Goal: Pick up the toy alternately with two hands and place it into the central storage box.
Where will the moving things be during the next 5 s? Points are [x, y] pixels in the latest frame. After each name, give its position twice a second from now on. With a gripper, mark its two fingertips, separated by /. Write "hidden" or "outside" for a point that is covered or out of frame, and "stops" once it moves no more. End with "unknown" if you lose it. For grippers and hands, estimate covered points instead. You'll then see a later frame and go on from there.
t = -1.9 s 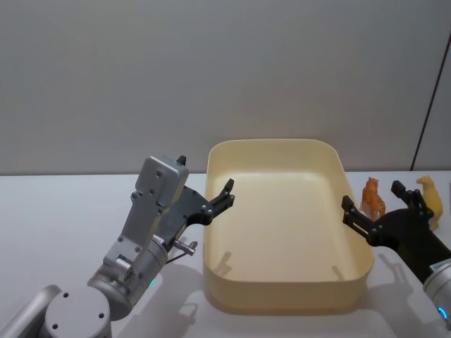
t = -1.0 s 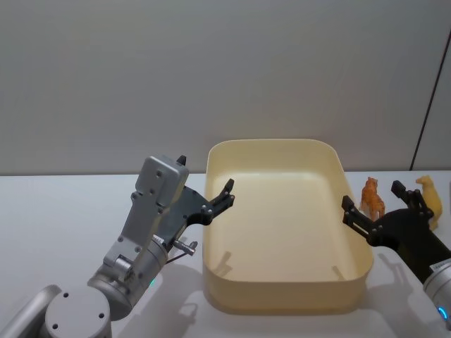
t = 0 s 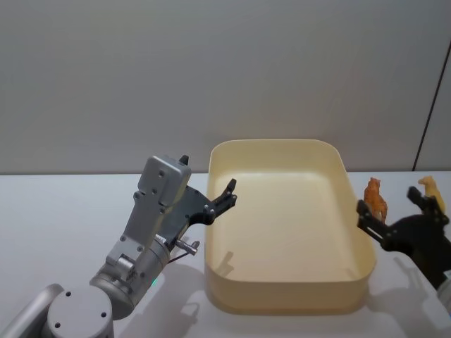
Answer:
yellow toy cow: [430, 202] [430, 202] [430, 202] [430, 202] [430, 202] [419, 200] [414, 193] [416, 183] [407, 169] [380, 150] [354, 131]
right gripper: [360, 202]/[412, 189] [414, 211]/[450, 201] [448, 205]/[450, 197] [430, 202]/[450, 197] [411, 201]/[450, 196] [405, 200]/[438, 196] [407, 194]/[431, 190] [409, 184]/[432, 180] [400, 171]/[422, 167] [375, 154]/[397, 147] [350, 137]/[371, 127]

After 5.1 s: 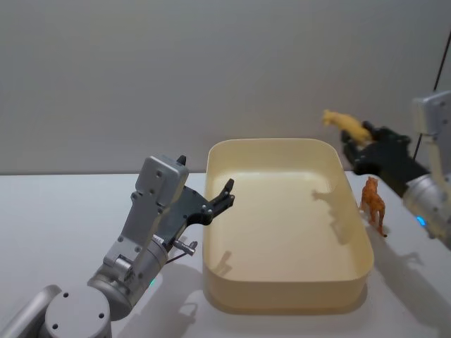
yellow toy cow: [349, 127] [323, 158] [297, 189] [271, 220] stops
right gripper: [345, 133]/[366, 123] [333, 133]/[362, 120] [322, 134]/[357, 118] [310, 134]/[352, 115] [349, 148]/[394, 131] [388, 163]/[436, 147] [393, 174]/[440, 158] [380, 186]/[424, 170] [369, 197]/[410, 180] [360, 204]/[401, 187] [364, 202]/[396, 189]

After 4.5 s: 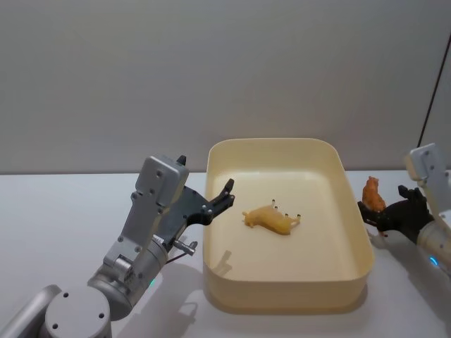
orange toy tiger: [374, 202] [375, 202] [376, 202] [376, 201] [376, 201] [369, 174] [368, 127] [330, 129] [283, 142] [292, 199] [290, 197]
right gripper: [360, 204]/[401, 187] [364, 202]/[396, 189] [369, 200]/[392, 190] [373, 198]/[387, 192] [373, 197]/[386, 190] [366, 175]/[379, 167] [367, 132]/[381, 122] [330, 133]/[343, 122] [283, 147]/[293, 134] [258, 157]/[280, 131] [283, 149]/[316, 117]

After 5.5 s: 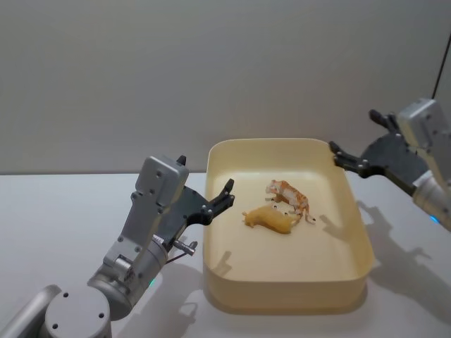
black toy animal: hidden hidden hidden hidden hidden [159, 206] [159, 206] [159, 206] [159, 206] [160, 199] [160, 187]
left gripper: [183, 156]/[232, 180] [183, 156]/[232, 180] [192, 154]/[239, 179] [178, 155]/[228, 176] [156, 169]/[207, 183] [143, 186]/[191, 195] [136, 192]/[183, 198] [131, 197]/[176, 201] [132, 201]/[172, 203] [136, 196]/[170, 198] [143, 187]/[171, 188]
right gripper: [331, 144]/[372, 113] [366, 147]/[412, 120] [378, 149]/[426, 123] [382, 150]/[430, 124] stops

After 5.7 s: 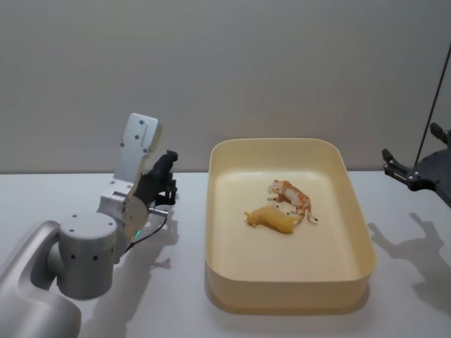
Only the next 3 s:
black toy animal: [161, 171] [192, 154] [224, 137] [229, 180] [231, 216] [235, 218] [235, 218]
left gripper: [152, 173]/[171, 175] [182, 155]/[201, 160] [212, 137]/[231, 145] [223, 148]/[242, 162] [223, 160]/[249, 182] [218, 162]/[253, 191] [217, 163]/[254, 192]
right gripper: [385, 151]/[433, 125] [384, 151]/[432, 125] [383, 151]/[431, 125] [383, 151]/[431, 125] [383, 151]/[431, 125] [380, 154]/[429, 128] [377, 158]/[426, 133]

